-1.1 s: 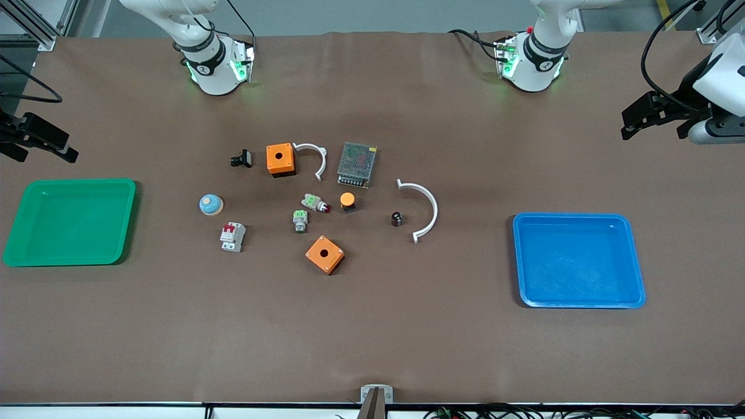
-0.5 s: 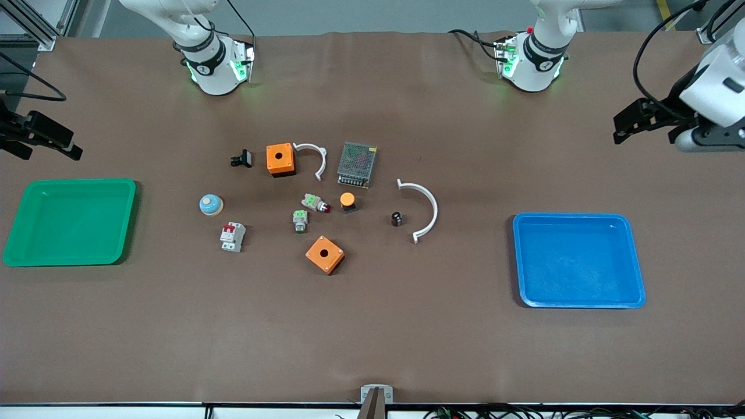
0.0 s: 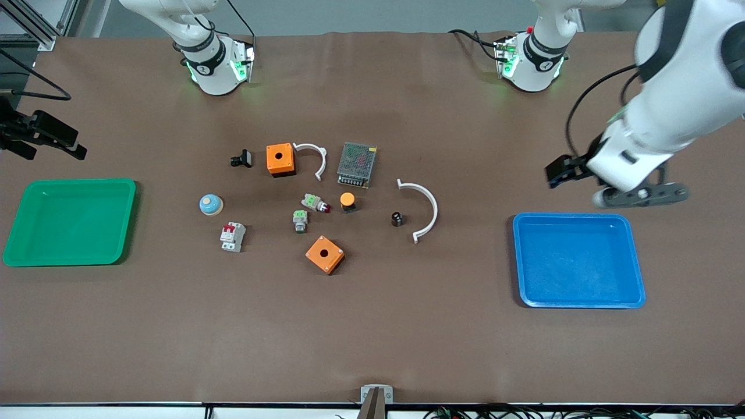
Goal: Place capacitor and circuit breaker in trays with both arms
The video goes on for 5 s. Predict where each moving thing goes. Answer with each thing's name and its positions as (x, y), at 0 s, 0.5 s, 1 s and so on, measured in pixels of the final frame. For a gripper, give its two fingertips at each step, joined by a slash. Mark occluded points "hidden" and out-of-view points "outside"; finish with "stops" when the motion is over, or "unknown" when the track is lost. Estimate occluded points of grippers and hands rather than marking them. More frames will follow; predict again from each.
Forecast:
small black capacitor: (397, 219) (397, 219) (397, 219) hidden hidden hidden hidden (425, 256) (476, 267) (541, 269) (578, 263)
white circuit breaker with red switch: (233, 236) (233, 236) (233, 236) (233, 236) (233, 236) (233, 236) (232, 237) (232, 237) (219, 237) (159, 231) (73, 220)
robot's left gripper: (550, 186)/(594, 182) (473, 216)/(510, 206) (413, 225)/(443, 210) (396, 227)/(419, 212) (389, 225)/(406, 213) (391, 223)/(400, 217) (396, 235)/(406, 229) (425, 258)/(435, 251) (482, 274)/(494, 268) (545, 272)/(558, 268) (580, 265)/(593, 263)
robot's right gripper: (36, 155)/(82, 155) (62, 166)/(107, 164) (76, 174)/(121, 171) (141, 207)/(180, 204) (184, 242)/(218, 241) (202, 240)/(233, 242) (211, 233)/(240, 234) (223, 233)/(237, 233) (220, 234)/(233, 235) (147, 225)/(161, 227) (57, 215)/(71, 215)

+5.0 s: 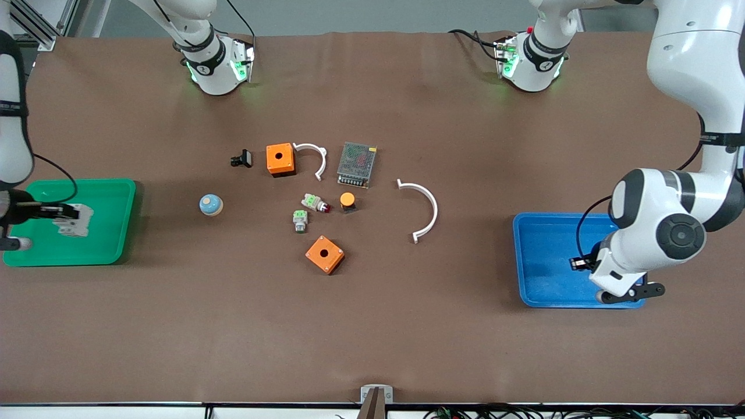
robot's left gripper: (577, 266)/(590, 264) (589, 259)/(602, 258) (587, 257)/(600, 257) (581, 261)/(594, 261) (571, 265)/(599, 265) (577, 275)/(613, 277) (599, 271)/(641, 272) (635, 222)/(686, 221) (640, 164)/(691, 162) (632, 149)/(682, 147) (627, 148)/(677, 147)
robot's right gripper: (62, 215)/(77, 215) (42, 216)/(56, 215) (55, 219)/(68, 218) (37, 218)/(67, 215) (2, 196)/(42, 193) (35, 180)/(76, 179) (65, 167)/(108, 169) (62, 148)/(105, 149) (43, 143)/(89, 145) (29, 148)/(77, 150) (30, 152)/(78, 153)

